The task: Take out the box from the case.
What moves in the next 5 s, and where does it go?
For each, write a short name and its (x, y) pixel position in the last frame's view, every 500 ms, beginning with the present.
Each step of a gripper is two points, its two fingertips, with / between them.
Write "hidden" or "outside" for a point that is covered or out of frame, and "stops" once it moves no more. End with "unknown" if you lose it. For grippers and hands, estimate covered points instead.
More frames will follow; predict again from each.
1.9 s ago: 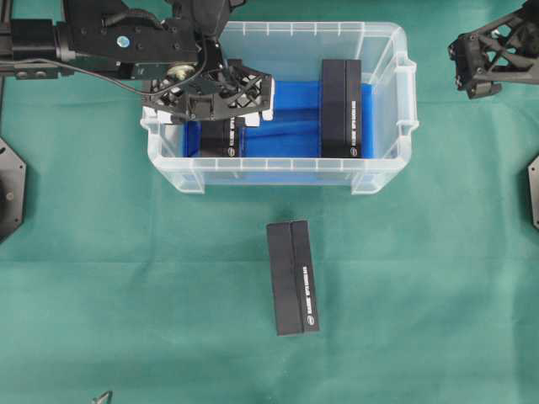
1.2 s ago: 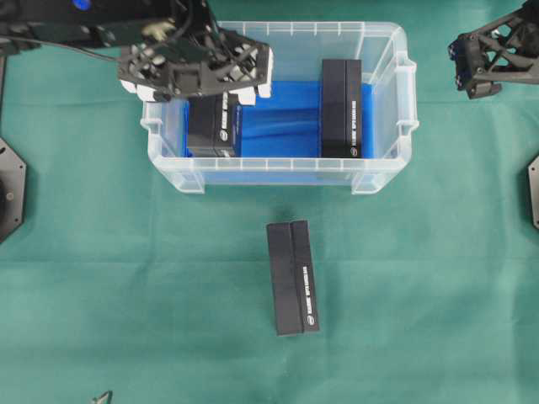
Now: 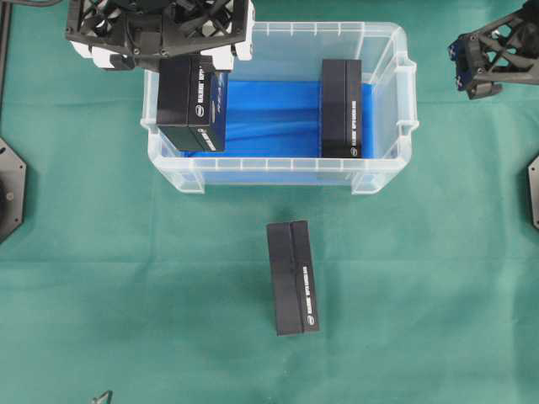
black box: (192, 85) (191, 84) (190, 83) (194, 104) (187, 197) (176, 259) (176, 275) (182, 279) (185, 283) (188, 285) (191, 288)
robot's left gripper: (168, 71)/(222, 71) (167, 70)/(222, 70) (166, 70)/(221, 70) (169, 91)/(224, 92) (165, 193)/(222, 194) (138, 287)/(197, 288) (139, 287)/(197, 288) (161, 295)/(211, 297) (166, 297)/(211, 299) (168, 298)/(211, 300) (162, 299)/(220, 302)

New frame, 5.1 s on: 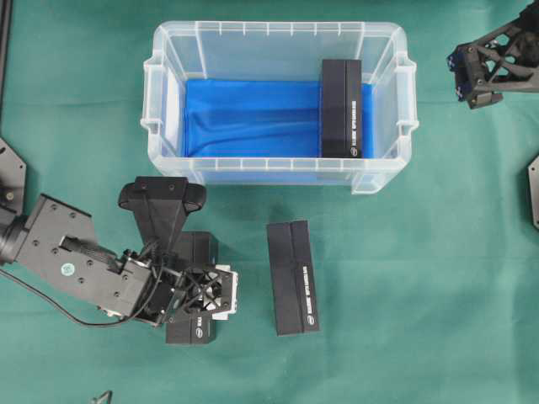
robot's left gripper: (162, 299)/(220, 302) (150, 294)/(214, 298) (126, 275)/(197, 281) (54, 256)/(122, 261) (24, 222)/(91, 224) (27, 127)/(92, 131) (22, 106)/(88, 108) stops
robot's right gripper: (457, 89)/(521, 83) (457, 89)/(521, 83) (458, 90)/(522, 84) (464, 92)/(529, 85) (464, 92)/(530, 85) (464, 92)/(530, 85) (464, 92)/(530, 86) (464, 90)/(530, 87) (428, 83)/(491, 85) (360, 78)/(423, 78) (318, 79)/(381, 78)

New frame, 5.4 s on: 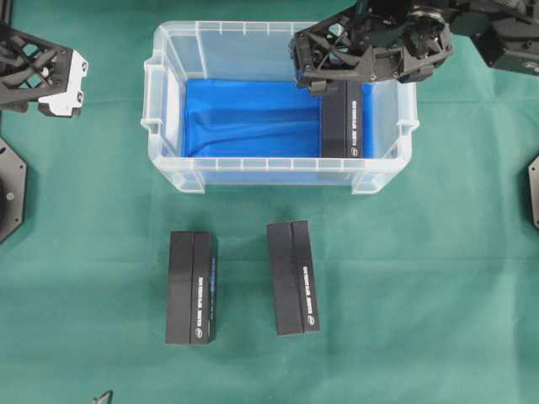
black box: (341, 110) (341, 110) (341, 110) (341, 110) (341, 110) (341, 110) (341, 110) (342, 110) (342, 110) (344, 108) (351, 101)
robot's left gripper: (19, 106)/(85, 109) (19, 106)/(85, 109) (19, 106)/(85, 109) (19, 106)/(85, 109) (19, 106)/(85, 109) (20, 110)/(87, 114) (22, 113)/(88, 118) (26, 114)/(91, 119) stops
robot's right gripper: (313, 79)/(376, 78) (313, 80)/(376, 79) (313, 79)/(377, 78) (314, 81)/(377, 80) (319, 93)/(380, 92) (318, 96)/(376, 96) (311, 99)/(366, 99) (307, 105)/(361, 105) (323, 110)/(363, 110) (323, 109)/(363, 109) (329, 92)/(373, 92)

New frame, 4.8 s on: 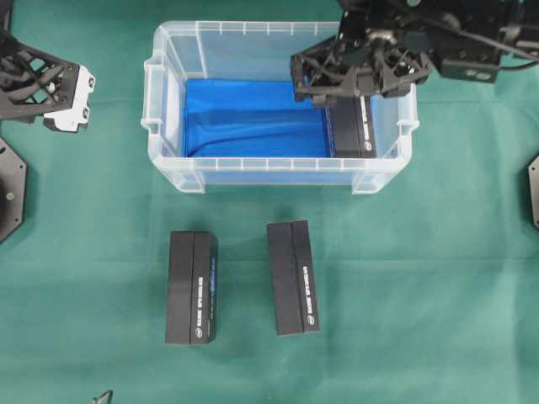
black box: (348, 105) (355, 94) (365, 80) (371, 69) (372, 68) (372, 66) (372, 65) (372, 65) (371, 84) (387, 168) (392, 214)
robot's right gripper: (327, 102)/(370, 102) (336, 75)/(383, 76) (344, 59)/(395, 60) (350, 47)/(403, 48) (350, 46)/(403, 47) (350, 44)/(403, 45) (351, 44)/(403, 44) (351, 43)/(404, 43) (346, 64)/(399, 63) (358, 142)/(414, 136) (374, 232)/(432, 225)

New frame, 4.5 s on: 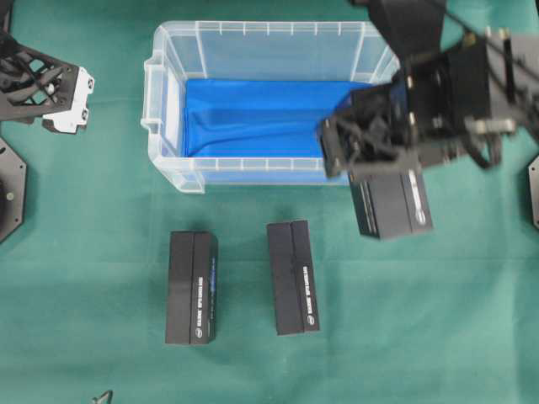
black box: (387, 168) (392, 214) (397, 259) (391, 277) (382, 288) (374, 298) (367, 297) (363, 295) stops
robot's right gripper: (358, 142)/(414, 136) (374, 232)/(431, 225) (378, 251)/(436, 245) (362, 264)/(413, 261) (356, 282)/(401, 281) (354, 288)/(398, 286) (352, 287)/(398, 285) (349, 283)/(409, 280) (357, 273)/(424, 270) (365, 260)/(436, 255) (429, 264)/(501, 262)

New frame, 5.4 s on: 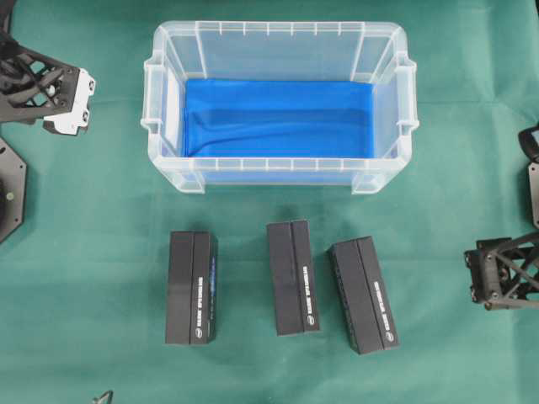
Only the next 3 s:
robot's right gripper: (479, 262)/outside (476, 209)/outside (476, 134)/outside (481, 91)/outside stops

